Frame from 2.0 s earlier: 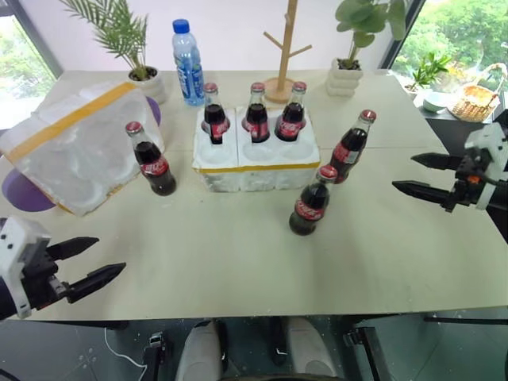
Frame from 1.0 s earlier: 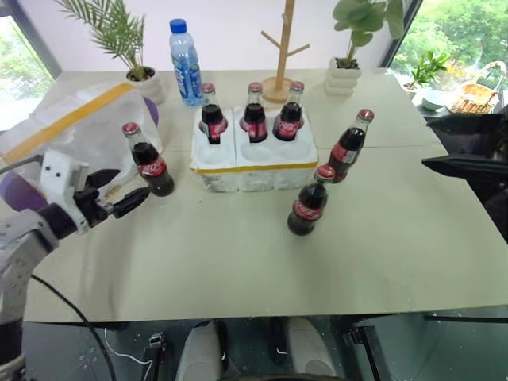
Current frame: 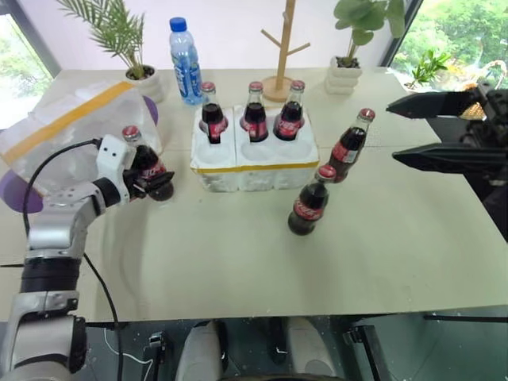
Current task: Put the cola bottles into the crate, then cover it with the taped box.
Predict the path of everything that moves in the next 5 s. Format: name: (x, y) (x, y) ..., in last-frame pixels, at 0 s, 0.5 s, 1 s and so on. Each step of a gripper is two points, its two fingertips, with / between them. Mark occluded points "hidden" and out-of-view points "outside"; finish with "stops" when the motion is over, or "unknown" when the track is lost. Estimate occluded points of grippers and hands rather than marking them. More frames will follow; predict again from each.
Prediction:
glass cola bottle: (149, 165) (159, 98) (212, 125) (214, 135) (216, 141) stops
glass cola bottle: (312, 203) (312, 203) (312, 203) (312, 203) (312, 203) (312, 203) (311, 198) (275, 95) (260, 137) stops
left gripper: (151, 160)/(175, 173) (176, 104)/(199, 119) (222, 133)/(236, 145) (202, 97)/(223, 116) (191, 122)/(202, 160) (228, 186)/(233, 225) (225, 176)/(233, 215) (222, 164)/(233, 202) (221, 160)/(233, 197) (228, 152)/(241, 190) (230, 146)/(243, 182)
right gripper: (386, 109)/(391, 155) (379, 110)/(379, 154) (385, 114)/(378, 154) (389, 145)/(377, 179) (367, 193)/(351, 224) (329, 195)/(310, 221) (310, 190)/(290, 206) (271, 94)/(254, 109) (251, 133)/(235, 151) (341, 125)/(313, 149) (366, 143)/(339, 155)

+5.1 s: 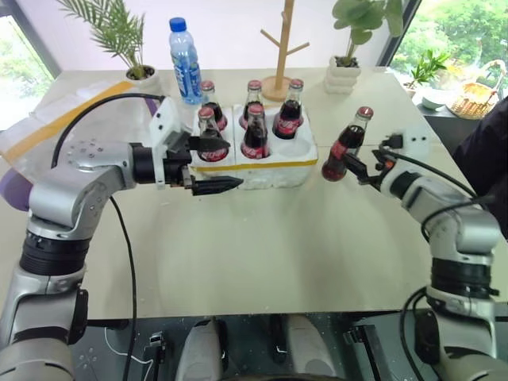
glass cola bottle: (350, 149) (348, 140) (320, 96) (302, 128) (299, 136) (299, 136) (299, 136) (299, 136) (299, 136) (299, 136) hidden
white foam box with yellow tape: (83, 145) (83, 145) (83, 145) (83, 145) (83, 145) (83, 145) (83, 145) (105, 92) (169, 20) (253, 63) (264, 108)
left gripper: (231, 144)/(244, 181) (226, 144)/(239, 180) (221, 143)/(236, 179) (217, 144)/(233, 179) (106, 172)/(121, 200) (5, 197)/(18, 218) (30, 178)/(44, 200) (59, 137)/(66, 148) (108, 67)/(114, 76) (169, 72)/(172, 82) (156, 106)/(175, 131)
right gripper: (371, 146)/(344, 156) (346, 130)/(325, 141) (307, 98)/(287, 110) (293, 131)/(276, 143) (327, 111)/(310, 135) (362, 97)/(347, 127) (361, 104)/(345, 137) (372, 116)/(354, 147) (390, 134)/(369, 160) (401, 139)/(378, 161) (402, 153)/(378, 174)

